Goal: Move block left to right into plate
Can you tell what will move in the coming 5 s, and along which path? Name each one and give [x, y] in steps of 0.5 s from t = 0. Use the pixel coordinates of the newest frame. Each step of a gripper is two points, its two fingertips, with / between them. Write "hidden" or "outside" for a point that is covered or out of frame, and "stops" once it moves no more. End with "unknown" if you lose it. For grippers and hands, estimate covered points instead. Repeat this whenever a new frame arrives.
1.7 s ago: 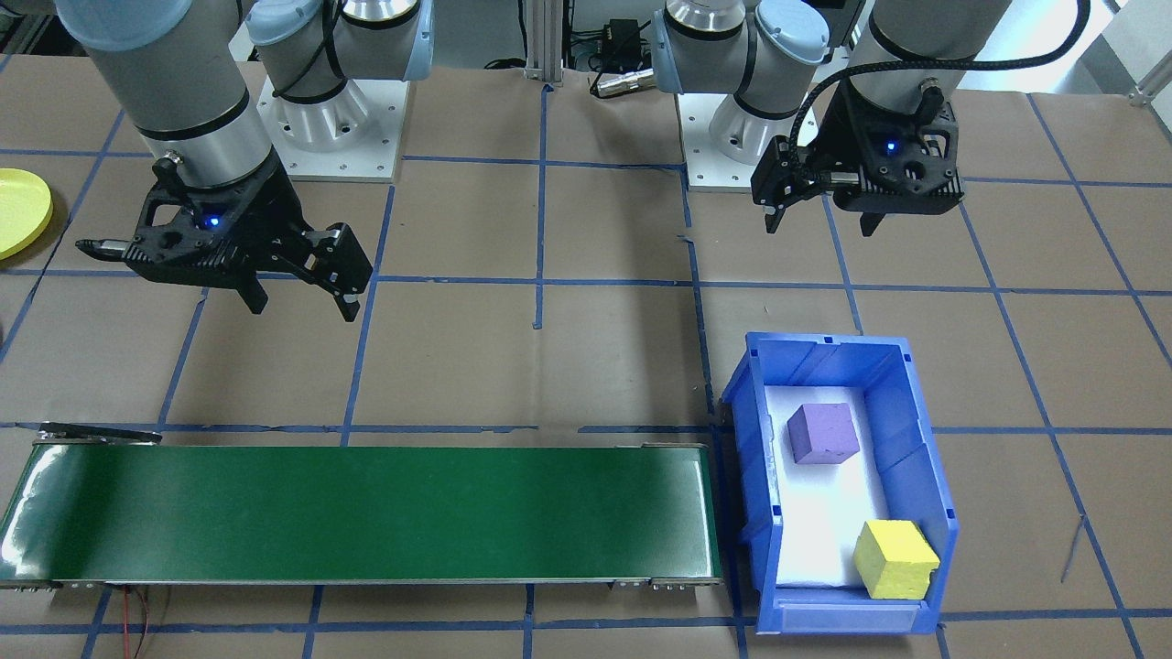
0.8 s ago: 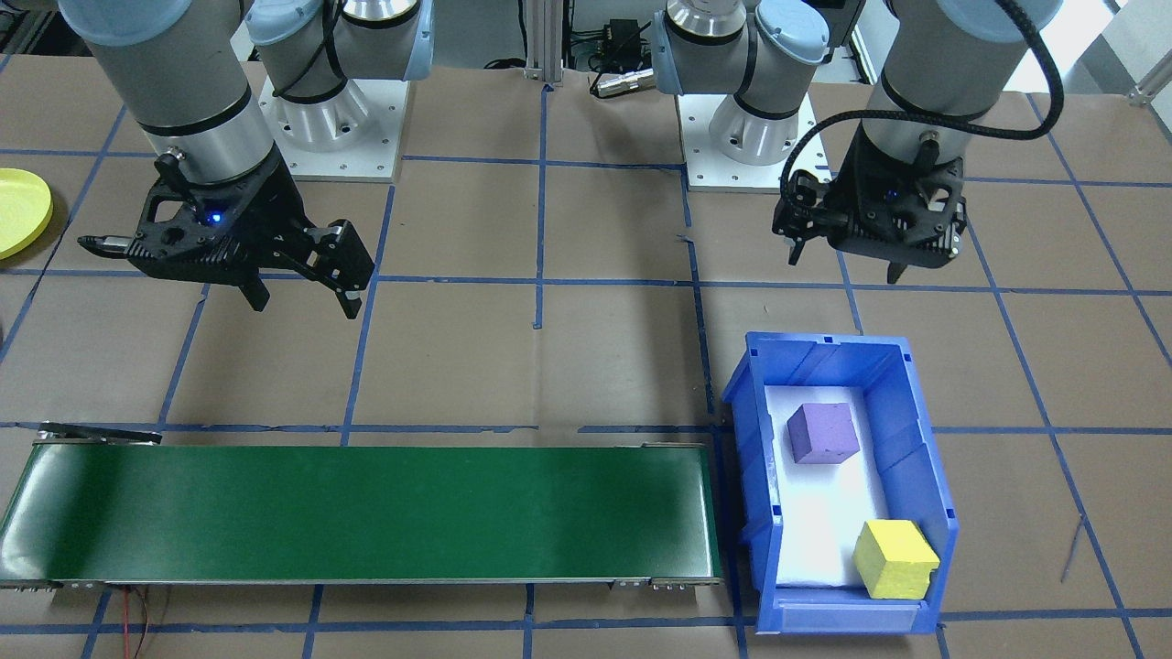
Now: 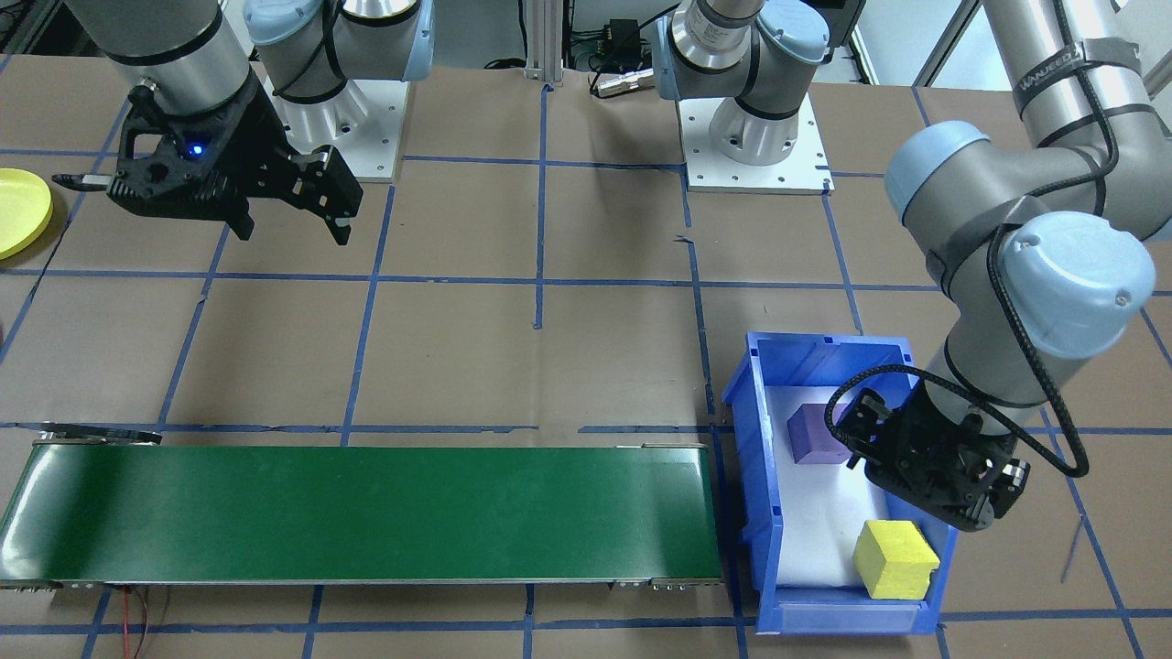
yellow block: [896, 558] [896, 558] [896, 558] [896, 558] [896, 558] [897, 560] [899, 562] [898, 526] [864, 493] [744, 484] [696, 488]
robot's left gripper: [945, 505]/[857, 460] [934, 565]/[855, 512] [904, 578]/[834, 524] [911, 581]/[841, 527] [914, 579]/[865, 535] [898, 570]/[887, 561] [899, 565]/[893, 560] [901, 546]/[894, 541] [869, 486]/[862, 481] [738, 486]/[730, 481] [668, 501]/[644, 483]
robot's right gripper: [344, 237]/[253, 233] [344, 157]/[254, 151] [330, 174]/[236, 167] [322, 191]/[227, 183] stops

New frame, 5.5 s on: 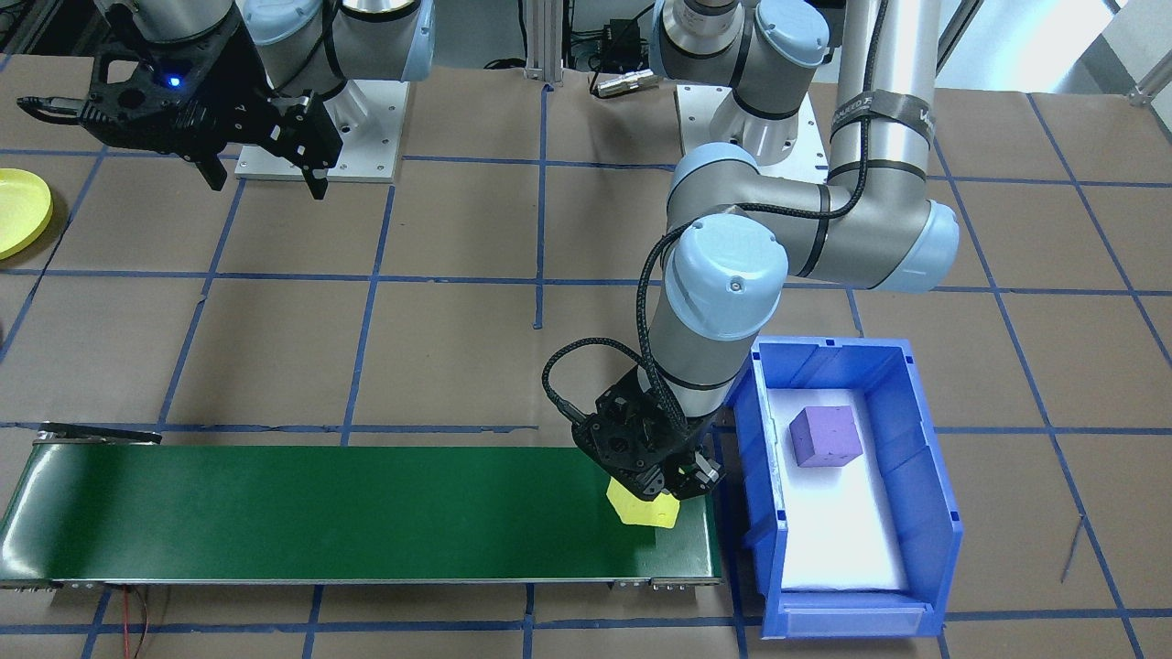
yellow block: [645, 492] [636, 492] [628, 491] [619, 491] [593, 489] [566, 487] [539, 485] [510, 485] [482, 485] [453, 485] [422, 486]
purple block: [826, 436] [826, 436] [826, 436] [826, 436] [826, 436] [826, 436] [826, 436] [829, 437] [832, 439] [816, 445] [773, 459]
robot's left gripper: [658, 497]/[627, 471] [656, 496]/[624, 469] [663, 504]/[600, 451] [666, 500]/[601, 447] [732, 494]/[658, 446] [864, 478]/[782, 443] [893, 456]/[819, 440] [870, 449]/[805, 443] [829, 442]/[818, 442] [847, 448]/[835, 447] [807, 457]/[793, 455]

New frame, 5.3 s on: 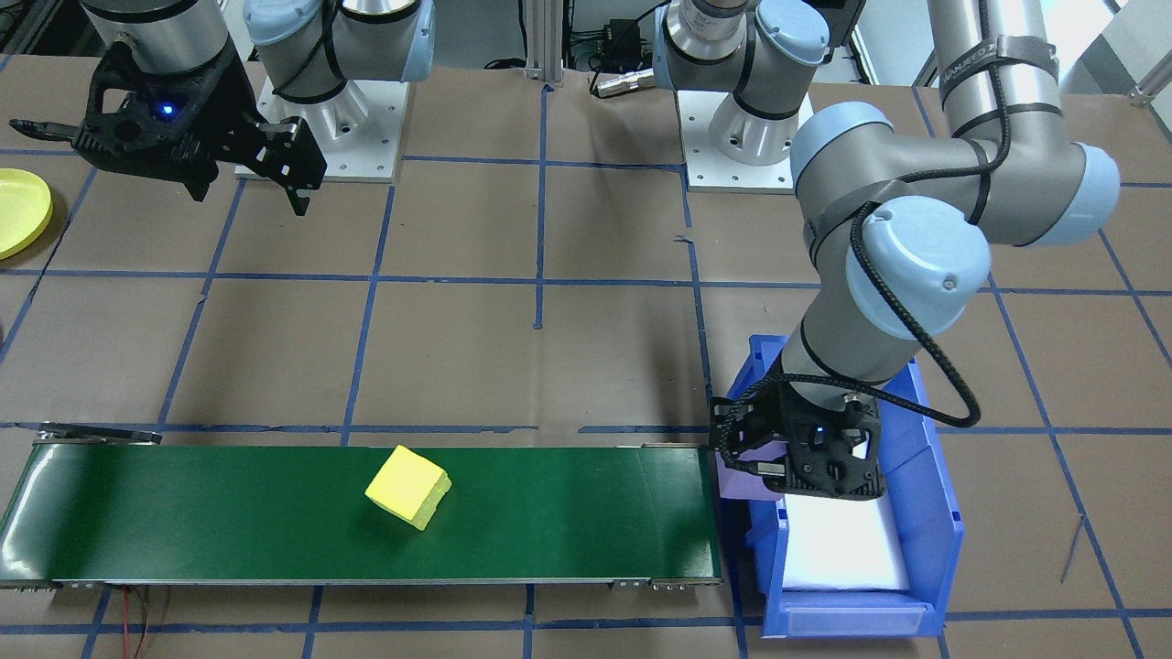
yellow block: [407, 487] [377, 487] [348, 487] [319, 487] [290, 487] [261, 487] [233, 486] [205, 485] [178, 485] [150, 485] [137, 485]
purple block: [751, 467] [713, 479] [675, 491] [640, 499] [612, 498] [584, 497] [557, 496] [529, 496] [500, 496] [471, 496] [443, 496]
robot's left gripper: [763, 466]/[749, 464] [702, 497]/[683, 494] [707, 500]/[630, 491] [705, 483]/[625, 476] [791, 394]/[704, 391] [860, 236]/[768, 237] [851, 226]/[759, 224] [859, 225]/[767, 222] stops
robot's right gripper: [300, 207]/[206, 194] [294, 209]/[200, 195] [281, 213]/[186, 199] [279, 212]/[185, 199] [277, 212]/[182, 199] [279, 217]/[184, 204] [287, 256]/[196, 242] [247, 378]/[160, 360] [174, 467]/[96, 448] [159, 495]/[94, 478] [164, 509]/[138, 503]

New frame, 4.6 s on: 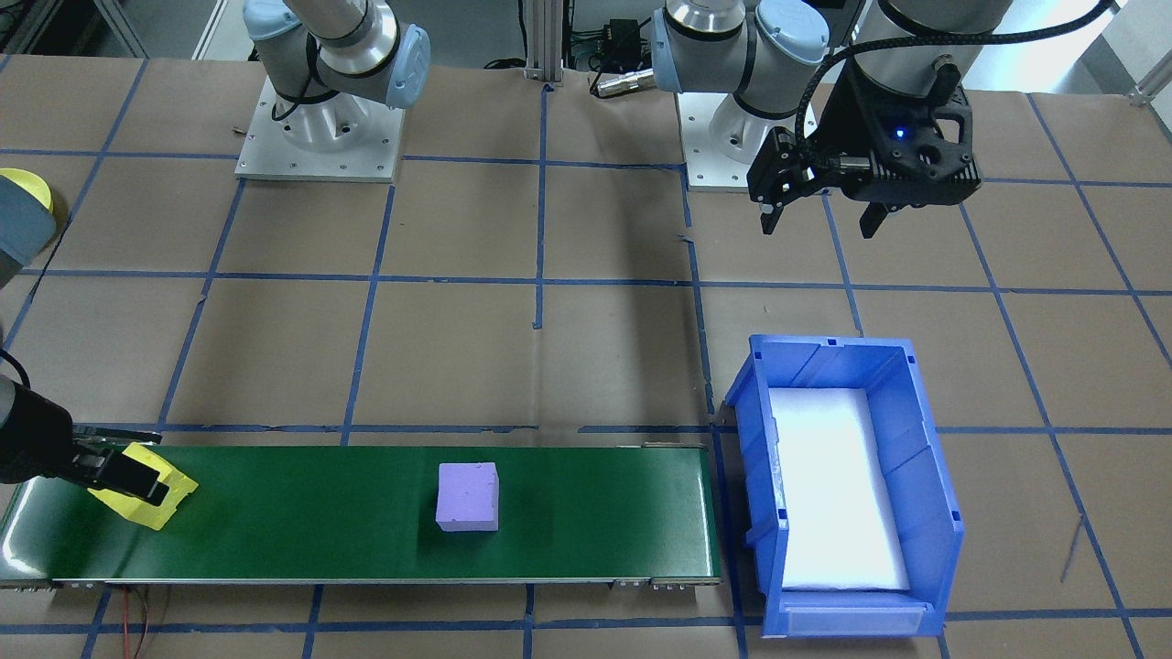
yellow block: [146, 485] [135, 485] [72, 446] [3, 401] hidden hidden hidden hidden hidden hidden hidden
purple block: [467, 496] [439, 496] [411, 496] [384, 496] [353, 496] [322, 496] [292, 496] [263, 496] [233, 496] [204, 496] [174, 495]
robot's right gripper: [163, 499]/[98, 483] [162, 509]/[141, 504] [111, 501]/[100, 499] outside outside outside outside outside outside [18, 426]/outside [111, 488]/[38, 498]

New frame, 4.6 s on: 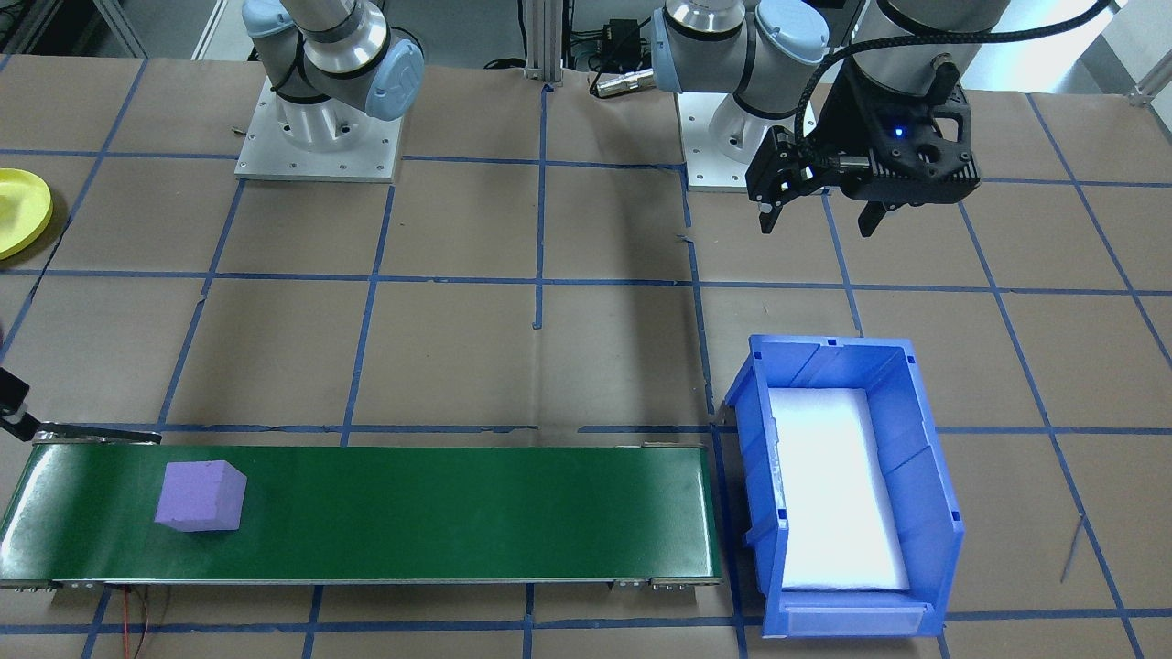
purple block: [200, 496] [170, 495] [139, 495] [105, 497] [84, 498] hidden hidden hidden hidden hidden hidden
robot's right gripper: [36, 438]/outside [116, 495]/[45, 504] [149, 509]/[81, 519] [143, 500]/[113, 503] [63, 513]/[44, 513] outside outside outside outside [97, 345]/[12, 337] [321, 319]/[234, 302]

